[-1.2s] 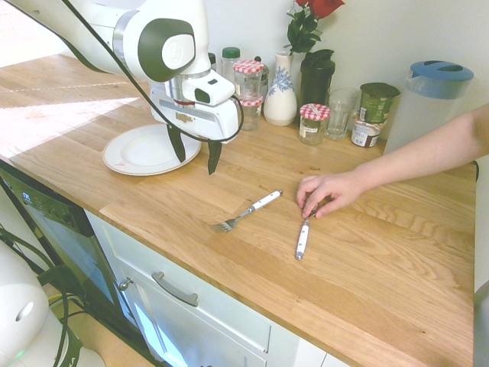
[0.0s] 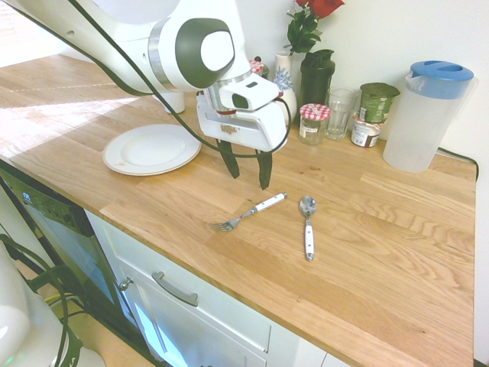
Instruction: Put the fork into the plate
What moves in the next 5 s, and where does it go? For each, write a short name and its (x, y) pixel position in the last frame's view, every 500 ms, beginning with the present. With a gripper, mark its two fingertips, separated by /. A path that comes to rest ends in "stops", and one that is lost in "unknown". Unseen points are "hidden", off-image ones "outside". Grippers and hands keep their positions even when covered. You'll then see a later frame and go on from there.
fork with white handle: (249, 212) (249, 212) (249, 212) (249, 212) (249, 212) (247, 212) (249, 207) (238, 178) (216, 132) (160, 120) (144, 135)
gripper: (263, 182)/(236, 173) (272, 210)/(248, 194) (268, 218)/(250, 195) (270, 223)/(252, 200) (268, 222)/(254, 202) (261, 215)/(254, 205) (256, 208)/(255, 207) (267, 179)/(266, 177) (229, 130)/(227, 129) (174, 113)/(172, 112) (146, 127)/(144, 126)

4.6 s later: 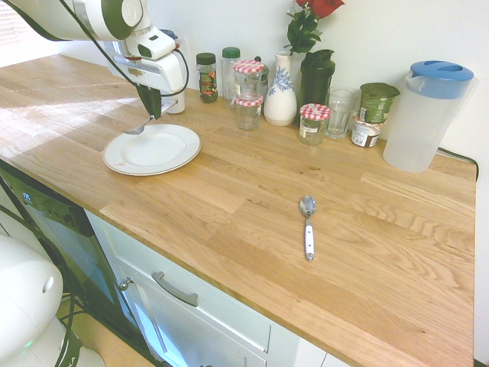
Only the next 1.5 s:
fork with white handle: (151, 119) (142, 139) (144, 146) (146, 152)
gripper: (162, 114)/(160, 113) (147, 132)/(145, 132) (153, 143)/(151, 142) (154, 147)/(152, 146)

